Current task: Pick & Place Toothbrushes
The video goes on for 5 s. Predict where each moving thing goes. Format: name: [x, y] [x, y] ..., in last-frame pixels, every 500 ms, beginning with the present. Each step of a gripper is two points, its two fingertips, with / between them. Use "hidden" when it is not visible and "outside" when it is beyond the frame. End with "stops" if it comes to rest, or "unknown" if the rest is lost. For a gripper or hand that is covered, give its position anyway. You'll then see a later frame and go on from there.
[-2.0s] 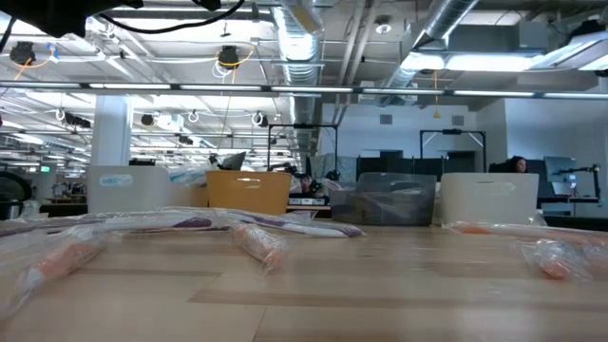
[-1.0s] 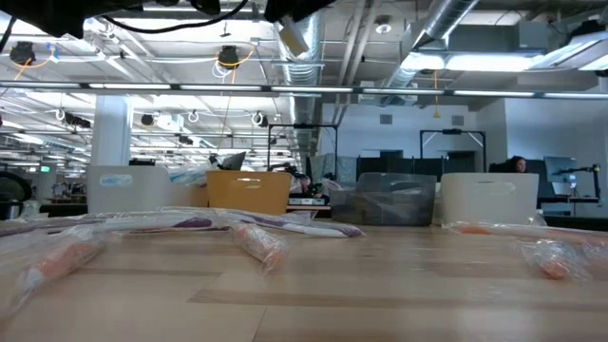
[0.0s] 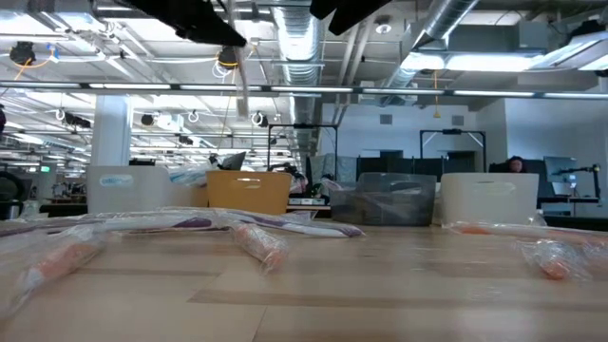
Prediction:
wrapped pink toothbrush: [238, 59] [257, 100] [255, 138] [257, 150] hidden hidden hidden hidden hidden hidden hidden
robot's left gripper: [243, 45]/[244, 45] [262, 92]/[262, 90] [260, 132]/[261, 130] [261, 150]/[262, 147] [260, 153]/[262, 150] [257, 156]/[260, 153] [256, 152]/[262, 144] [238, 104]/[239, 91] [239, 81]/[230, 64] [240, 70]/[226, 51] [235, 79]/[218, 56]
robot's right gripper: [315, 17]/[332, 32] [317, 19]/[334, 34] [319, 20]/[335, 35] [319, 20]/[335, 35] [323, 25]/[340, 38] [323, 25]/[339, 38] [382, 53]/[391, 54] [534, 57]/[518, 66] outside/[606, 8] outside/[598, 82] outside/[604, 185]

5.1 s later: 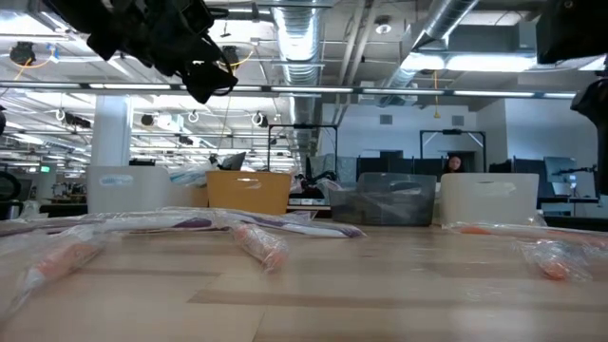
wrapped orange toothbrush: [541, 234] [541, 234] [541, 234] [541, 234] [543, 234] [548, 235] [549, 204] [517, 150] [359, 40] [309, 28] [294, 35]
orange toothbrush in crinkled wrapper: [553, 260] [553, 260] [553, 260] [553, 260] [553, 260] [552, 258] [544, 257] [536, 256] stops
robot's left gripper: [234, 81]/[218, 58] [233, 89]/[216, 67] [238, 70]/[219, 47] [235, 65]/[214, 40] [235, 65]/[213, 40] [234, 67]/[212, 43] [234, 72]/[212, 52] [227, 52]/[197, 32] [232, 14]/outside [268, 7]/outside outside
robot's right gripper: outside outside outside outside outside outside outside [585, 161]/[585, 161] [376, 50]/[376, 50] [303, 10]/[303, 10] [297, 26]/[297, 26]

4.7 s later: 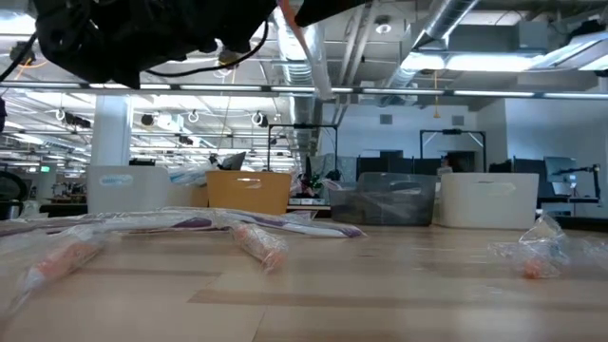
wrapped orange toothbrush: [296, 33] [292, 37] [290, 47] [284, 62] [262, 72] [256, 90] [263, 119] [263, 149] hidden hidden hidden
robot's left gripper: outside outside outside [280, 3]/[279, 2] [269, 53]/[269, 53] [265, 65]/[265, 65] [279, 101]/[279, 101] [276, 142]/[276, 141] [272, 153]/[273, 151] [267, 157]/[271, 153] [270, 120]/[275, 114]
robot's right gripper: [300, 19]/[300, 19] [297, 29]/[297, 29] [293, 37]/[293, 37] [296, 46]/[302, 50] [380, 64]/[389, 67] [437, 10]/[441, 24] [439, 15]/[444, 27] [440, 16]/[445, 28] [440, 17]/[445, 28] [441, 17]/[446, 28] [492, 31]/[484, 40]

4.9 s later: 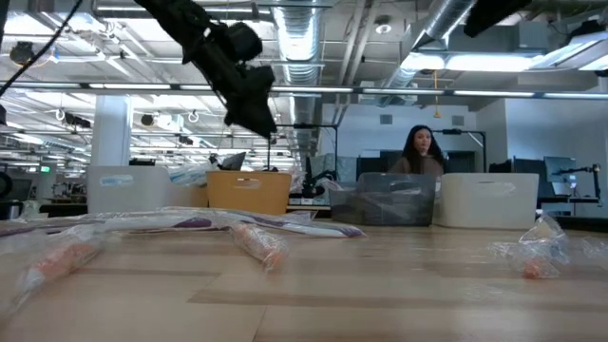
wrapped toothbrush with yellow bristles: [600, 252] [600, 252] [600, 252] [600, 252] hidden hidden hidden hidden hidden [601, 215] [593, 98]
robot's left gripper: [270, 137]/[275, 132] [257, 66]/[256, 55] [224, 56]/[214, 41] [226, 53]/[216, 38] [227, 51]/[217, 36] [227, 50]/[218, 36] [227, 51]/[218, 36] [227, 50]/[218, 36] [220, 73]/[210, 60] [222, 69]/[212, 56] [224, 51]/[212, 37]
robot's right gripper: [468, 24]/[467, 33] outside/[564, 51] outside outside outside outside outside outside outside outside outside

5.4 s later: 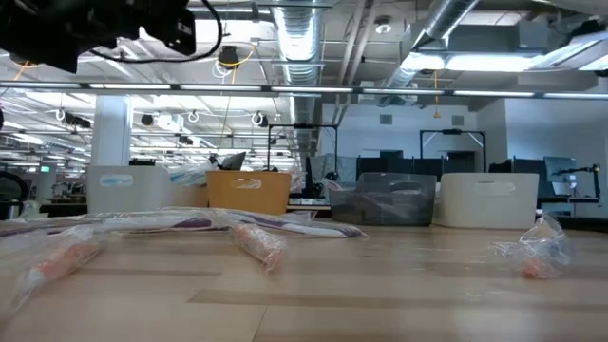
wrapped toothbrush with yellow bristles: [587, 4] [438, 8] [289, 11] [277, 7] [271, 6] [267, 5] [260, 11] [238, 33] [239, 51] [256, 100] [260, 139]
robot's left gripper: outside [244, 10]/outside outside outside outside outside outside outside [246, 32]/[246, 32] [270, 106]/[270, 105] [271, 149]/[271, 149]

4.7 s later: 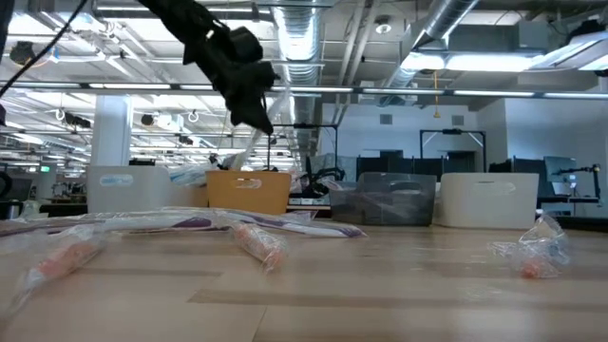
wrapped toothbrush with yellow bristles: [261, 129] [260, 145] hidden hidden hidden hidden hidden hidden hidden hidden hidden
robot's left gripper: [270, 130]/[270, 130] [270, 151]/[271, 150] [265, 156]/[267, 153] [259, 157]/[266, 151] [245, 70]/[243, 53] [198, 49]/[183, 22] [186, 44]/[162, 12] [187, 18]/outside [188, 25]/outside [192, 31]/[165, 1] [192, 31]/[164, 1]
robot's right gripper: outside outside outside outside outside [351, 11]/[357, 16] [330, 79]/[326, 79] [305, 179]/[303, 172] [299, 213]/[293, 204] [310, 249]/[304, 239] [315, 248]/[314, 247]

